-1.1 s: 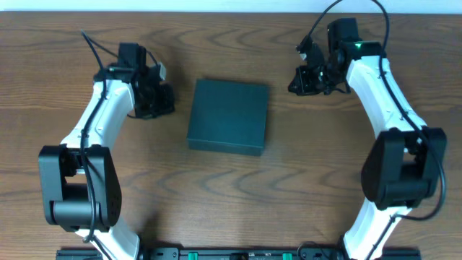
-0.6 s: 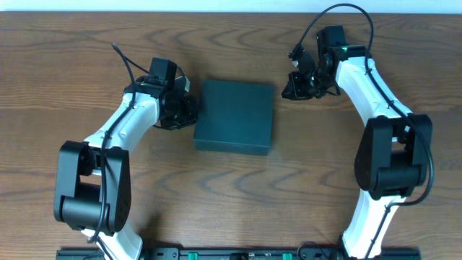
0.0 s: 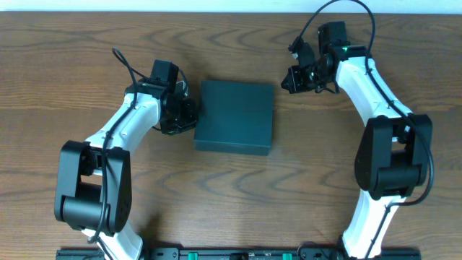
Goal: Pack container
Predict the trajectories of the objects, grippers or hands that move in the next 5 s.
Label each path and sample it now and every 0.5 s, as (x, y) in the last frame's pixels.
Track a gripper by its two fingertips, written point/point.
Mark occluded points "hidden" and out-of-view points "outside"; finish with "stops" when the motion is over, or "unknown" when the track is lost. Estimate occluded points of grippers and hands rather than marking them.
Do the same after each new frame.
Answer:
left gripper: (194, 123)/(191, 126) (200, 128)/(197, 131) (170, 127)/(167, 131) (147, 191)/(140, 194) (181, 183)/(134, 187) (183, 182)/(134, 186) (157, 154)/(107, 158) (155, 158)/(105, 161) stops
right gripper: (282, 85)/(284, 88) (279, 85)/(282, 88) (293, 85)/(296, 88) (298, 146)/(309, 149) (279, 195)/(327, 191) (279, 196)/(329, 192) stops

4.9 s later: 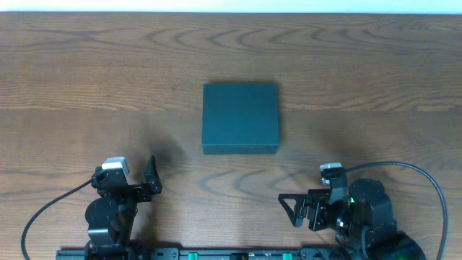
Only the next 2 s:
right gripper: (279, 196)/(329, 192) (297, 181)/(346, 180) stops

